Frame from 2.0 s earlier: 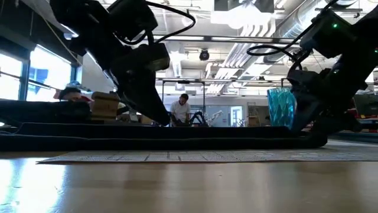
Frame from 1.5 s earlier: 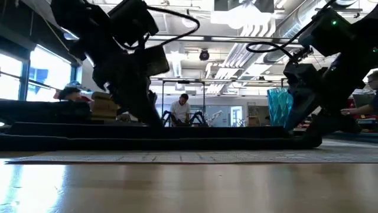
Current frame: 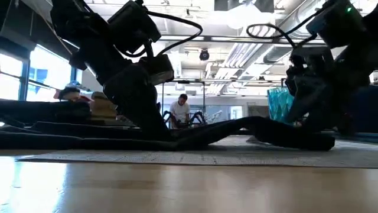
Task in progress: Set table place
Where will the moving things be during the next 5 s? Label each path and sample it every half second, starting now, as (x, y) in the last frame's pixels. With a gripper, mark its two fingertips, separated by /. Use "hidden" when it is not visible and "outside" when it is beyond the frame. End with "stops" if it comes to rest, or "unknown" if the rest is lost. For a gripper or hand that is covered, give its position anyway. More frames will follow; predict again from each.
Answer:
dark cloth napkin: (159, 135) (161, 137) (151, 135) (164, 132) (171, 117) (154, 113) (139, 111) (126, 112) (115, 113) (103, 115) (93, 121)
left gripper: (165, 141)/(171, 137) (167, 141)/(172, 137) (167, 141)/(172, 137) (167, 141)/(173, 137) (168, 141)/(174, 137) (168, 140)/(174, 137) (133, 117)/(139, 114) (96, 93)/(101, 91) (72, 79)/(77, 76) (48, 64)/(53, 61) (48, 64)/(53, 61)
right gripper: (285, 122)/(297, 137) (290, 130)/(306, 140) (295, 135)/(316, 146) (295, 115)/(307, 120) (291, 54)/(300, 63) (248, 28)/(254, 38) (214, 14)/(219, 26) (177, 20)/(182, 33) (134, 35)/(140, 46) (92, 50)/(97, 59) (68, 62)/(78, 75)

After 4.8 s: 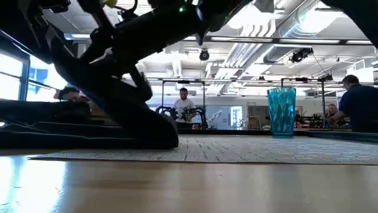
dark cloth napkin: (96, 117) (91, 125) (87, 131) (87, 131) (87, 133) (86, 133) (81, 132) (77, 132) stops
left gripper: (48, 64)/(53, 61) (48, 64)/(53, 61) (53, 66)/(58, 63) (71, 87)/(76, 84) (66, 122)/(77, 120) (62, 125)/(76, 122) (56, 123)/(68, 120) (53, 121)/(63, 119) (53, 122)/(63, 119) (49, 122)/(59, 120) (43, 123)/(54, 121)
right gripper: (76, 62)/(82, 71) (60, 63)/(73, 79) (73, 61)/(89, 78) (135, 91)/(146, 96) (143, 131)/(150, 134) (140, 130)/(147, 133) (146, 132)/(152, 135) (134, 117)/(139, 122) (125, 117)/(132, 122) (131, 130)/(138, 133) (134, 131)/(141, 134)

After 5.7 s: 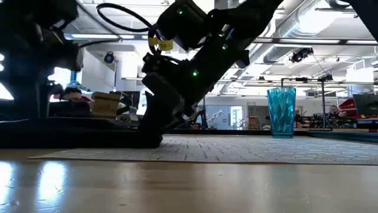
left gripper: (33, 125)/(45, 122) (45, 124)/(56, 122) (49, 124)/(58, 121) (41, 125)/(51, 122) (47, 125)/(56, 122) (52, 124)/(61, 121) (55, 125)/(65, 122) (48, 125)/(58, 122) (47, 125)/(57, 122) (52, 119)/(59, 116) (56, 110)/(62, 108)

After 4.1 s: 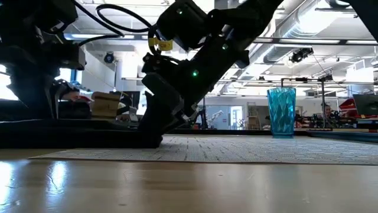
grey woven placemat: (230, 149) (230, 149) (230, 149) (230, 149) (230, 149) (230, 149) (230, 149) (230, 149) (230, 149) (237, 149) (243, 149)
left gripper: (48, 125)/(57, 122) (52, 117)/(60, 114) (57, 108)/(63, 106) (59, 101)/(64, 99) (49, 102)/(54, 99) (50, 97)/(55, 94) (96, 84)/(102, 80) (144, 115)/(150, 112) (156, 140)/(162, 136) (163, 143)/(169, 139) (159, 122)/(164, 119)
right gripper: (137, 132)/(145, 135) (136, 131)/(144, 134) (134, 129)/(143, 133) (133, 127)/(141, 131) (131, 120)/(140, 123) (144, 114)/(152, 116) (215, 117)/(219, 119) (272, 140)/(277, 143) (274, 144)/(279, 148) stops

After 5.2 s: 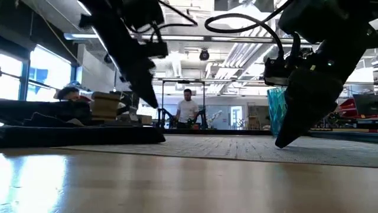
left gripper: (154, 108)/(158, 106) (84, 130)/(92, 127) (117, 119)/(123, 116) (117, 110)/(123, 107) (50, 126)/(60, 122) (49, 129)/(60, 126) (80, 126)/(89, 123) (120, 129)/(127, 126) (150, 128)/(155, 125) (142, 124)/(147, 121) (145, 129)/(151, 126)
right gripper: (275, 144)/(280, 148) (275, 144)/(280, 148) (276, 144)/(281, 148) (277, 144)/(282, 148) (277, 144)/(282, 148) (277, 144)/(282, 148) (276, 144)/(281, 147) (274, 143)/(279, 147) (272, 143)/(278, 146) (267, 133)/(274, 142) (263, 135)/(271, 144)

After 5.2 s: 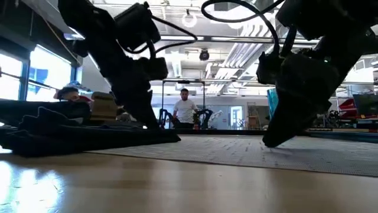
dark cloth napkin: (74, 135) (90, 134) (105, 133) (105, 133) (108, 133) (120, 134) (133, 134) (142, 134) (142, 134) (128, 133) (93, 134)
grey woven placemat: (246, 151) (250, 152) (254, 153) (254, 153) (254, 153) (254, 153) (254, 153) (254, 153) (255, 153) (250, 154) (213, 151)
left gripper: (154, 133)/(159, 130) (154, 119)/(159, 116) (154, 105)/(158, 102) (29, 129)/(39, 126) (18, 147)/(27, 146) (66, 144)/(75, 142) (95, 139)/(104, 136) (105, 127)/(114, 124) (91, 113)/(97, 110) (54, 143)/(61, 141) outside
right gripper: (263, 141)/(270, 147) (264, 142)/(271, 147) (265, 143)/(272, 147) (265, 143)/(272, 147) (266, 144)/(272, 147) (266, 144)/(272, 147) (266, 144)/(272, 147) (279, 139)/(285, 143) (307, 131)/(312, 135) (303, 144)/(310, 147) (281, 143)/(288, 147)

